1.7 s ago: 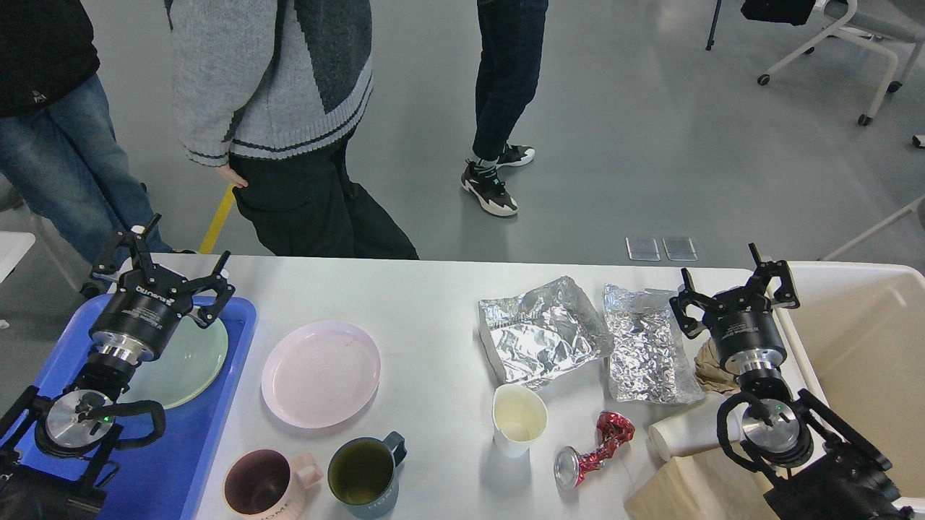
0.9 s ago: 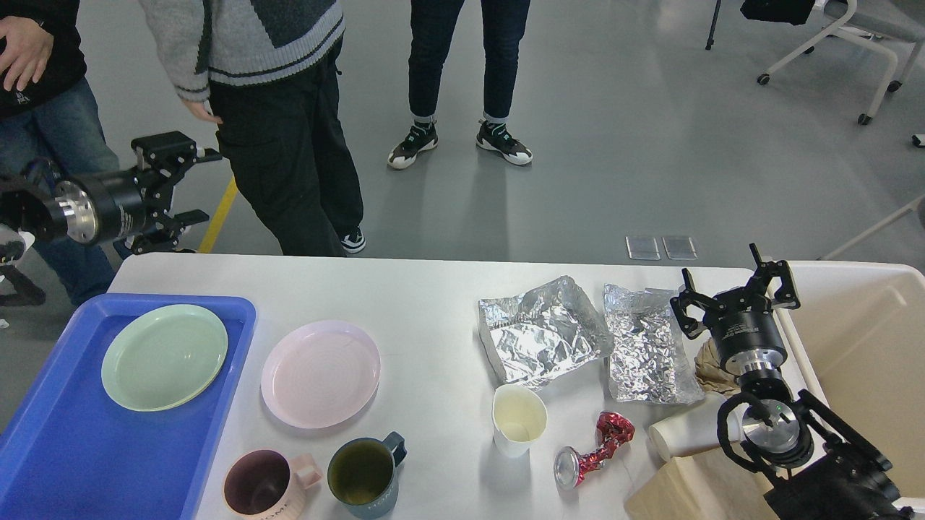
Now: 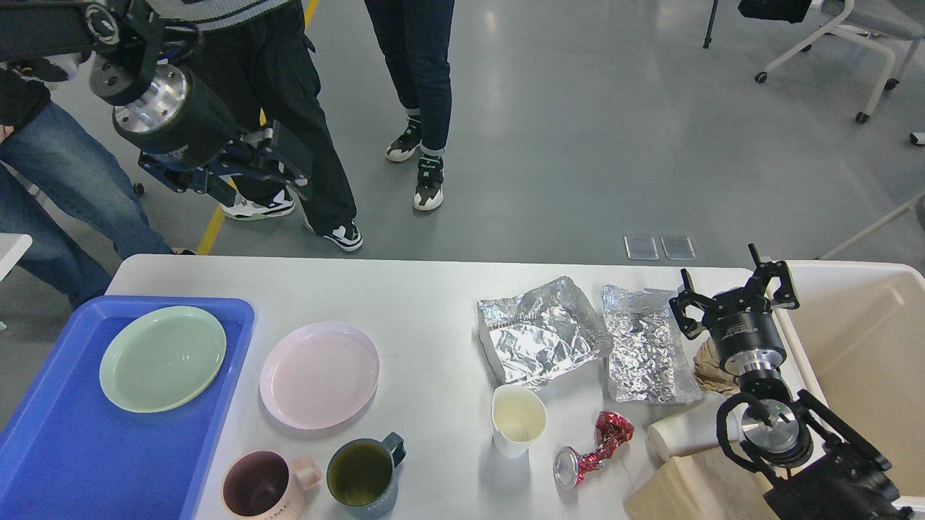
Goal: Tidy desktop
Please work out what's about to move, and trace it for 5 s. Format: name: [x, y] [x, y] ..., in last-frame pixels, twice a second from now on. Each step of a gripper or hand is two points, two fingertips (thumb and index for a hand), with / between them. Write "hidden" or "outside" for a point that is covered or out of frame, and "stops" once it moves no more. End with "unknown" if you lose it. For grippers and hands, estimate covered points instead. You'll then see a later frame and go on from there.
teal mug: [366, 475] [366, 475] [366, 475] [366, 475] [366, 475] [366, 475] [366, 475] [370, 469] [350, 434] [287, 351] [244, 327]
hand on the left: [0, 130]/[3, 142] [0, 126]/[4, 151] [0, 128]/[14, 143] [21, 122]/[36, 127] [40, 111]/[53, 115] [39, 110]/[55, 114] [23, 119]/[46, 122] [21, 119]/[45, 122] [20, 117]/[45, 120] outside outside
hand on the right: outside outside [204, 12]/[202, 27] [131, 5]/[132, 21] [112, 2]/[116, 16] [124, 4]/[127, 19] outside outside outside outside outside
robot's left gripper: [314, 211]/[240, 205] [340, 260]/[249, 262] [318, 260]/[226, 272] [329, 346]/[253, 359] [393, 426]/[329, 422] [348, 458]/[294, 441] [354, 459]/[322, 449] [348, 461]/[348, 461] [335, 431]/[335, 431] [250, 336]/[250, 336] [206, 324]/[206, 324]

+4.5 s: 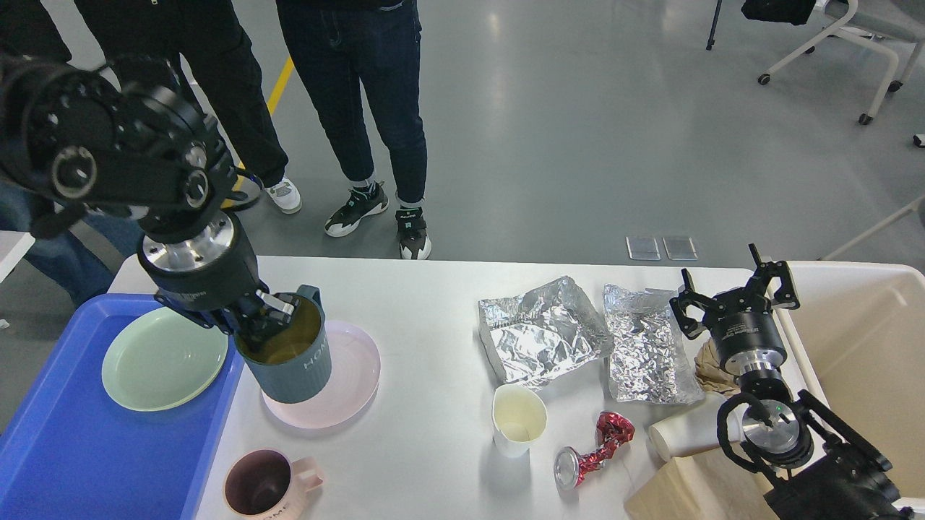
teal mug: [285, 348] [242, 326] [145, 356] [43, 392] [40, 418] [36, 443] [19, 453] [13, 444] [32, 449] stops
robot's left gripper: [246, 332]/[246, 332] [204, 323]/[204, 323] [90, 337]/[90, 337] outside outside outside outside outside [8, 438]/outside outside [73, 226]/outside

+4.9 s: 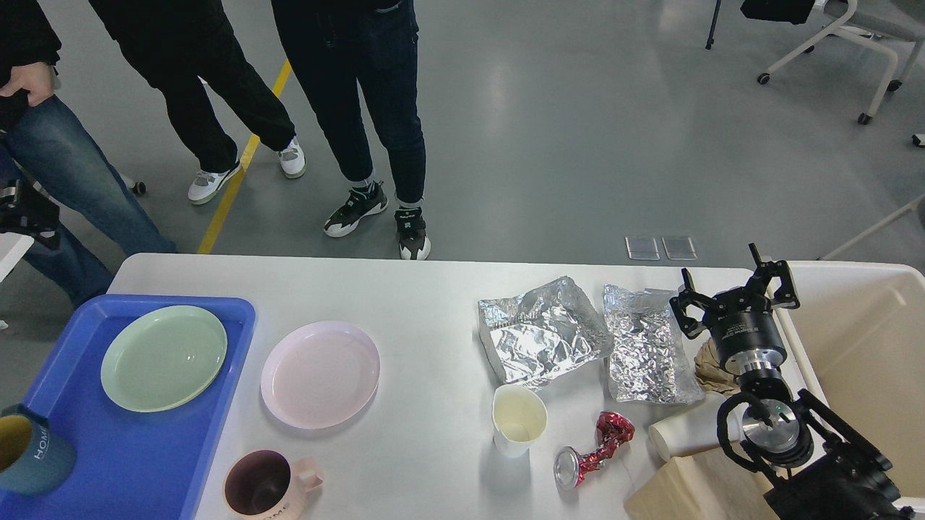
pink mug: [269, 487] [269, 487] [269, 487] [269, 487] [269, 487] [269, 487] [269, 487] [269, 487] [260, 488] [242, 462] [224, 406]
hand on the left: [0, 92]/[30, 104] [14, 98]/[37, 104] outside outside [88, 105]/[110, 114] [96, 109]/[114, 117] [106, 113]/[119, 121] stops
robot's left gripper: [49, 238]/outside [272, 191]/[191, 195] [311, 264]/[220, 267] [296, 269]/[207, 277] [289, 327]/[215, 334] [240, 417]/[175, 414] [239, 474]/[189, 455] [257, 486]/[215, 468] [231, 481]/[230, 481] [220, 471]/[220, 471] [188, 389]/[188, 389]

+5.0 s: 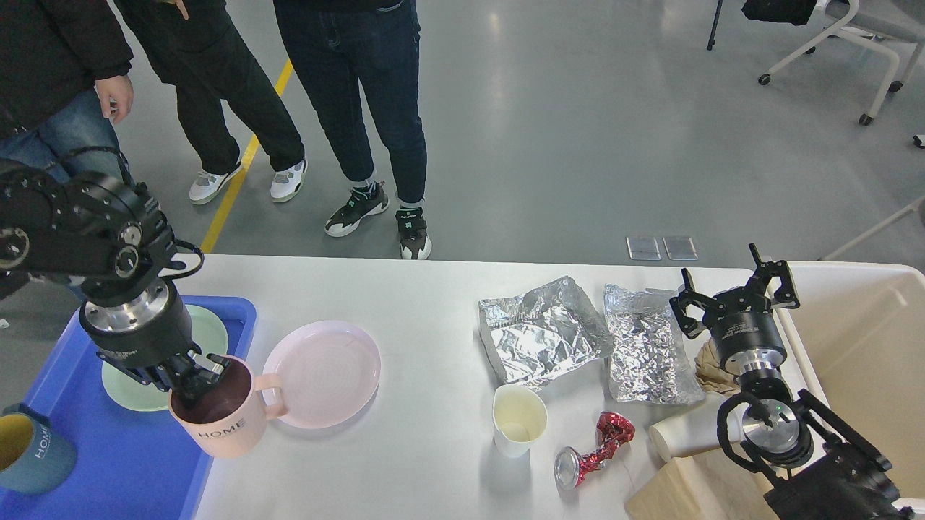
pink mug: [224, 406] [214, 333] [142, 314] [132, 367] [124, 421] [110, 451] stops
hand on the left: [106, 116]/[116, 123] [107, 113]/[117, 119] [110, 113]/[117, 118] [111, 113]/[120, 116] [112, 113]/[122, 114] [107, 110]/[119, 116] [100, 106]/[113, 114] [99, 85]/[111, 93] outside outside outside
robot's left gripper: [188, 389]/[188, 389] [176, 311]/[176, 311] [103, 315]/[103, 315] [82, 426]/[82, 426] [82, 445]/[81, 445] [70, 467]/[70, 467] [89, 458]/[48, 467] [110, 456]/[41, 477] [69, 447]/outside [114, 297]/[30, 310] [270, 251]/[178, 255]

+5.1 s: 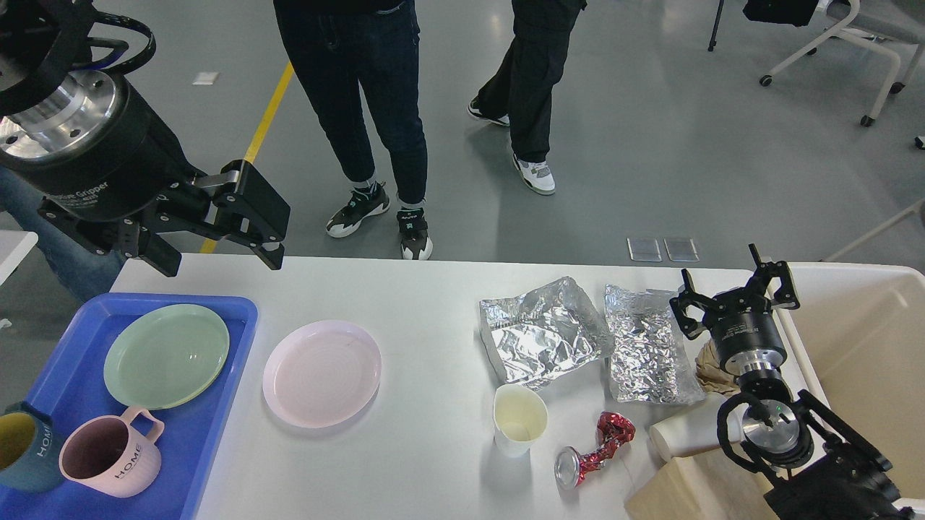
hand on the left: outside outside [132, 107]/[142, 114] [117, 111]/[123, 118] [120, 101]/[127, 110] [120, 98]/[129, 106] [120, 98]/[129, 105] [120, 95]/[130, 104] [121, 92]/[131, 100] stops
hand on the right: outside outside outside outside [676, 6]/[656, 17] [651, 20]/[633, 31] [656, 40]/[636, 50] stops
robot's left gripper: [276, 254]/[182, 259] [276, 259]/[185, 261] [294, 274]/[216, 296] [337, 332]/[275, 365] [339, 362]/[290, 404] [302, 382]/[265, 429] [273, 384]/[245, 420] [268, 400]/[242, 429] [271, 399]/[253, 416] [278, 413]/[268, 422] [284, 417]/[277, 423]

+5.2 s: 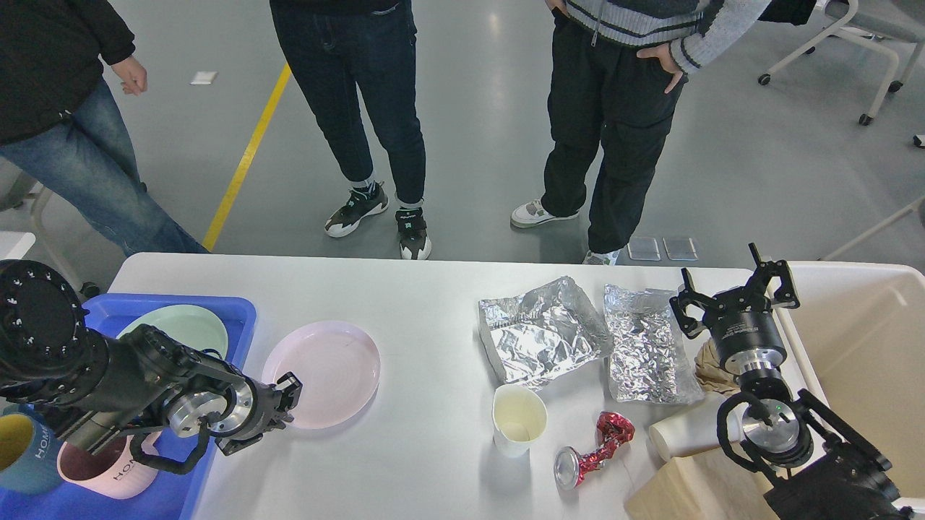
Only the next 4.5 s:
pink plate: [321, 374] [338, 384] [336, 356] [320, 304] [300, 256] [227, 259] [145, 303] [152, 317] [154, 337] [155, 350]
robot's left gripper: [282, 419]/[280, 421] [288, 422]/[288, 422] [275, 391]/[275, 391] [260, 313]/[260, 313] [230, 275]/[230, 275] [122, 270]/[122, 270] [70, 331]/[70, 331] [83, 345]/[83, 345] [80, 359]/[80, 359] [91, 361]/[71, 369]

